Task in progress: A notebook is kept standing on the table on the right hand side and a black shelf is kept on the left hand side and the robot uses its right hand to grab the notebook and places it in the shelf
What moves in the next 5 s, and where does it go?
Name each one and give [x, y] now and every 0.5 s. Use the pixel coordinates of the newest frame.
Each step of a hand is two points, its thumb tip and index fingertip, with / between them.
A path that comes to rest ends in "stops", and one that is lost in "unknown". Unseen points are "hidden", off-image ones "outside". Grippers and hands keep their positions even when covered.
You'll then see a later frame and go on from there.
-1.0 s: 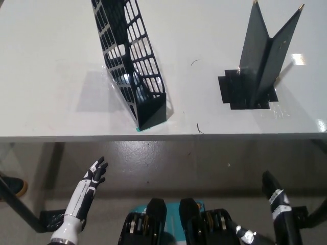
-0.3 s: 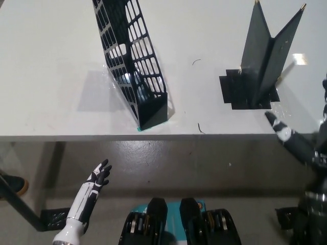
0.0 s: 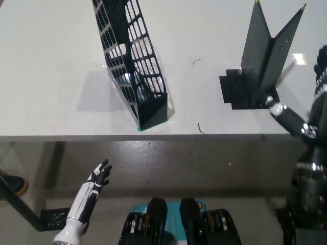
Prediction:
black notebook: [266, 58] [266, 58] [261, 56] [267, 54] [274, 33] [273, 45] [240, 6] hidden [159, 2] [138, 12] [126, 30]
left robot hand: [103, 171]/[107, 160] [103, 174]/[107, 162] [104, 176]/[108, 164] [103, 175]/[107, 163] [103, 175]/[107, 163] [104, 176]/[108, 164] [104, 176]/[108, 164] [103, 175]/[107, 163] [104, 177]/[108, 165] [106, 179]/[111, 167] [107, 179]/[112, 167]
right robot hand: [266, 97]/[323, 49] [247, 63]/[300, 24] [232, 51]/[278, 24] [266, 47]/[286, 40] [270, 27]/[294, 24] [269, 37]/[294, 34] [231, 1]/[266, 0] [151, 0]/[189, 0] [133, 0]/[169, 0] [113, 1]/[143, 0] [95, 4]/[128, 0]

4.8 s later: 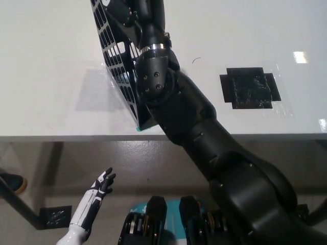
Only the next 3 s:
black notebook: [125, 18] [128, 47] [130, 59] stops
right robot hand: [99, 0]/[128, 0] [91, 9]/[130, 0] [95, 5]/[138, 0] [144, 0]/[194, 0] [203, 63]/[260, 31] [229, 156]/[281, 99] [224, 201]/[263, 153]

